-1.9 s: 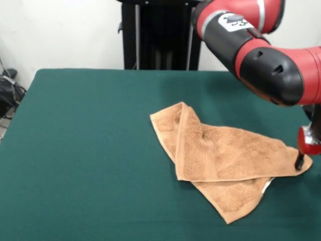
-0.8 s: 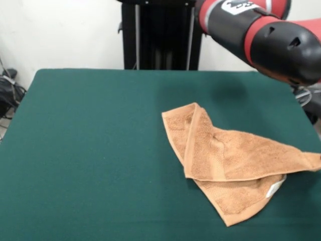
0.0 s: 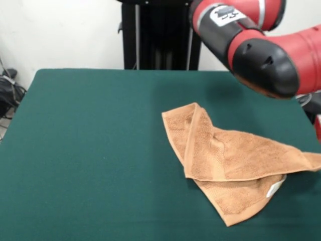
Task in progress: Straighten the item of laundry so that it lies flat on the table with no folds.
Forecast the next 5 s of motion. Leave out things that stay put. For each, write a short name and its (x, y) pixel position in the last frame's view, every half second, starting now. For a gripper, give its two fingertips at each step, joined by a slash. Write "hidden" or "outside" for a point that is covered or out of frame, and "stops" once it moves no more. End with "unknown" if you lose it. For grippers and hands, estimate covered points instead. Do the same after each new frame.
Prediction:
gripper: outside outside outside outside outside outside outside outside (320, 173)/(320, 173) stops

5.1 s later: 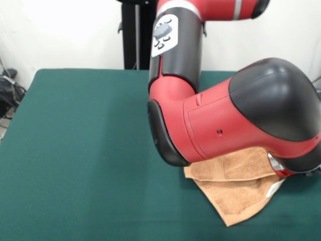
orange towel: (236, 162) (236, 162) (236, 162) (236, 162) (236, 162) (236, 162) (236, 162) (236, 162) (236, 162) (240, 168) (241, 169)
gripper: (319, 175)/(319, 175) (308, 169)/(308, 169) (279, 143)/(279, 143) (275, 145)/(275, 145) (278, 159)/(278, 159) (277, 159)/(277, 159) (266, 162)/(266, 162) (250, 164)/(250, 164) (253, 166)/(253, 166) (300, 216)/(300, 216) (308, 214)/(308, 214)

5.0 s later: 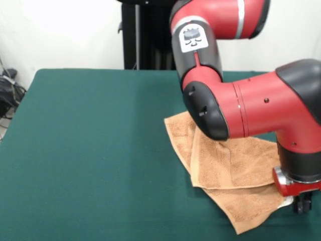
gripper: (308, 214)/(308, 214) (297, 192)/(297, 192) (294, 182)/(294, 182) (300, 180)/(300, 180) (294, 176)/(294, 176) (281, 166)/(281, 166) (270, 162)/(270, 162) (268, 156)/(268, 156) (263, 155)/(263, 155) (243, 155)/(243, 155) (233, 155)/(233, 155)

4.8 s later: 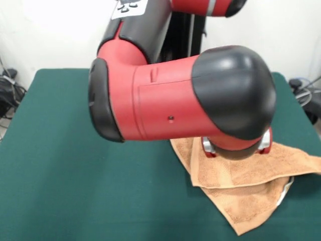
gripper: (233, 155)/(233, 155) (227, 154)/(227, 154) (222, 155)/(222, 155) (225, 153)/(225, 153) (208, 153)/(208, 153) (181, 143)/(181, 143) (159, 140)/(159, 140) (185, 142)/(185, 142) (206, 139)/(206, 139) (207, 137)/(207, 137) (203, 131)/(203, 131)

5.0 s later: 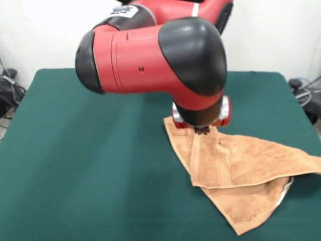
gripper: (205, 134)/(205, 134) (202, 120)/(202, 120) (224, 116)/(224, 116) (251, 116)/(251, 116) (242, 118)/(242, 118) (241, 125)/(241, 125) (253, 135)/(253, 135) (241, 137)/(241, 137) (236, 137)/(236, 137) (232, 137)/(232, 137) (227, 137)/(227, 137)

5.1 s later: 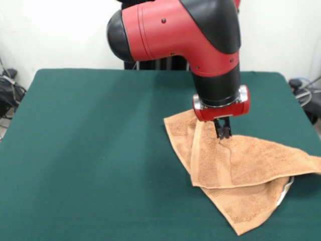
gripper: (227, 137)/(227, 137) (225, 137)/(225, 137) (228, 136)/(228, 136) (229, 137)/(229, 137) (227, 137)/(227, 137) (226, 137)/(226, 137) (228, 136)/(228, 136) (226, 136)/(226, 136) (219, 141)/(219, 141) (209, 153)/(209, 153) (214, 159)/(214, 159)

